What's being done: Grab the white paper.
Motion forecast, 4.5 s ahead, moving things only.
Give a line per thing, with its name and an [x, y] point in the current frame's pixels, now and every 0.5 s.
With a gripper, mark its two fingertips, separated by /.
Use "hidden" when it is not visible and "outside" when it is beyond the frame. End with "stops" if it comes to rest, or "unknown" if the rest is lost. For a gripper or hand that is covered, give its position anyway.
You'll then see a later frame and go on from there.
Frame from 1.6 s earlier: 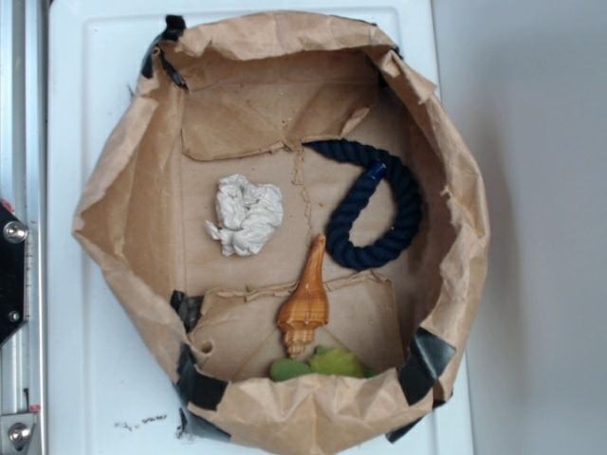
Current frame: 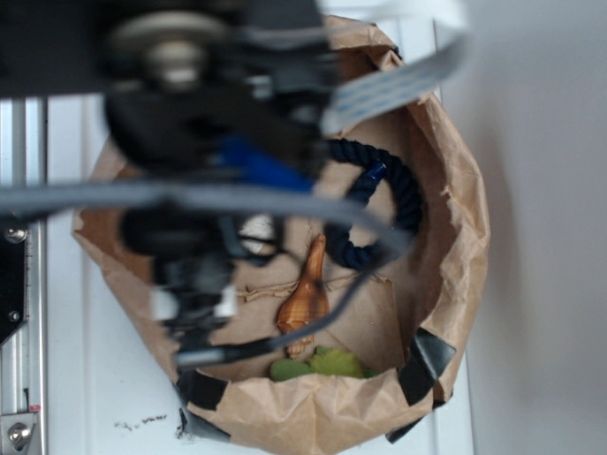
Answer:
crumpled white paper: [247, 215] hidden [247, 215] [247, 215] [247, 215] [238, 212] [229, 209] [221, 205] hidden hidden
black robot gripper: [209, 280]/[213, 152] [257, 273]/[262, 154] [269, 270]/[275, 156] [275, 270]/[280, 160] [285, 270]/[288, 166] [278, 269]/[282, 166] [272, 268]/[276, 166] [251, 258]/[255, 166] [245, 245]/[247, 180] [248, 233]/[250, 191]

